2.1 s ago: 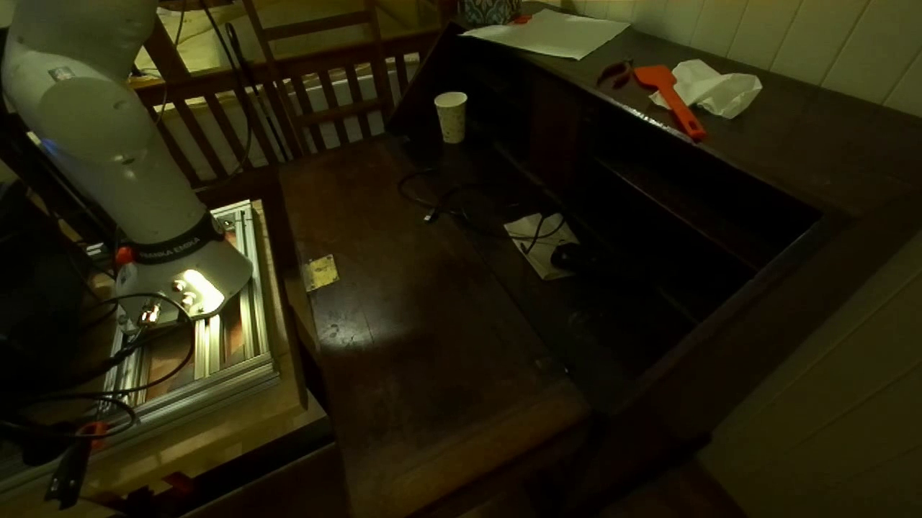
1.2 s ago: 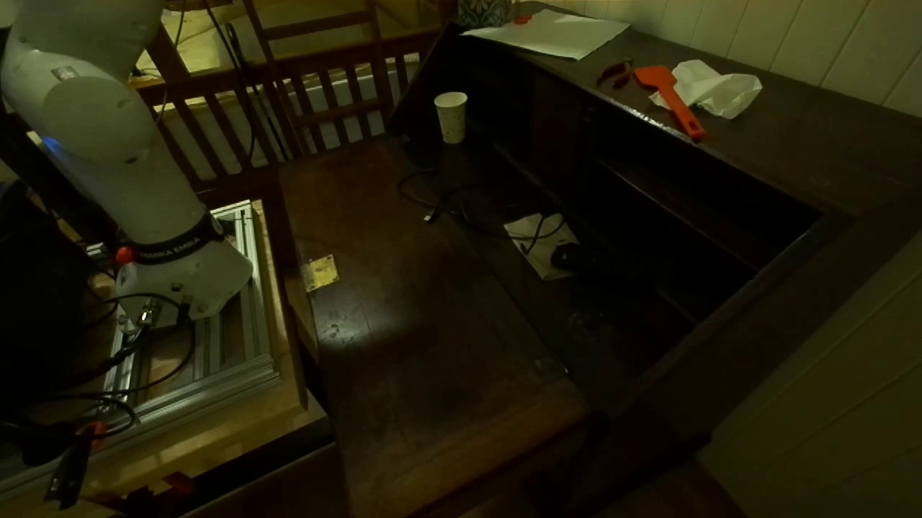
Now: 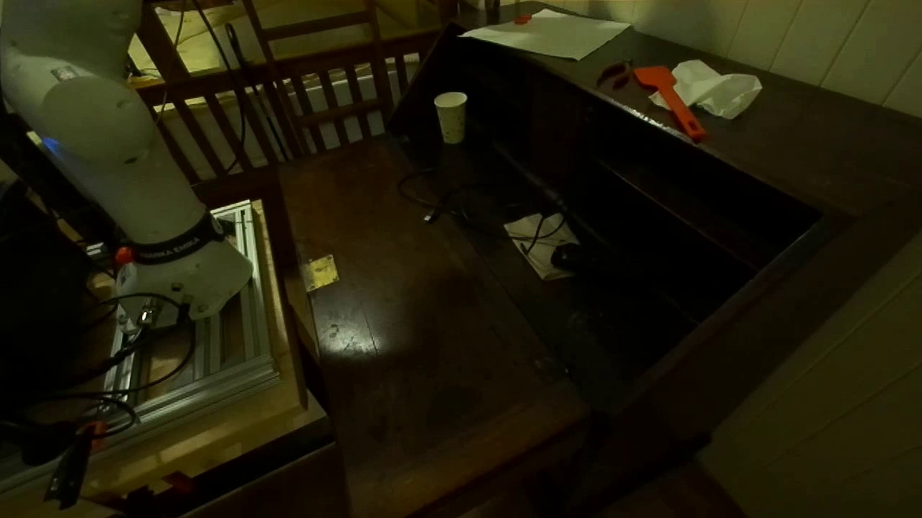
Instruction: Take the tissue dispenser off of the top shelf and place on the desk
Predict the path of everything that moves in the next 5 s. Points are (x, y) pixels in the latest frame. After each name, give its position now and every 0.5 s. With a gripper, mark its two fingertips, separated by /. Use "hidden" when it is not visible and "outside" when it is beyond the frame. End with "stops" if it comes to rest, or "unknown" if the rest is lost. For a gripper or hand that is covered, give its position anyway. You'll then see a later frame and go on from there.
patterned tissue box: hidden hidden hidden hidden (506, 29) (489, 89) (470, 149) (468, 164) (461, 233) (452, 270) (445, 281)
gripper: outside outside outside outside (476, 16)/(478, 16) (458, 71)/(460, 72) (434, 131)/(436, 131) (440, 135)/(443, 135) (443, 202)/(446, 202) (414, 250)/(418, 252) (406, 238)/(437, 250)

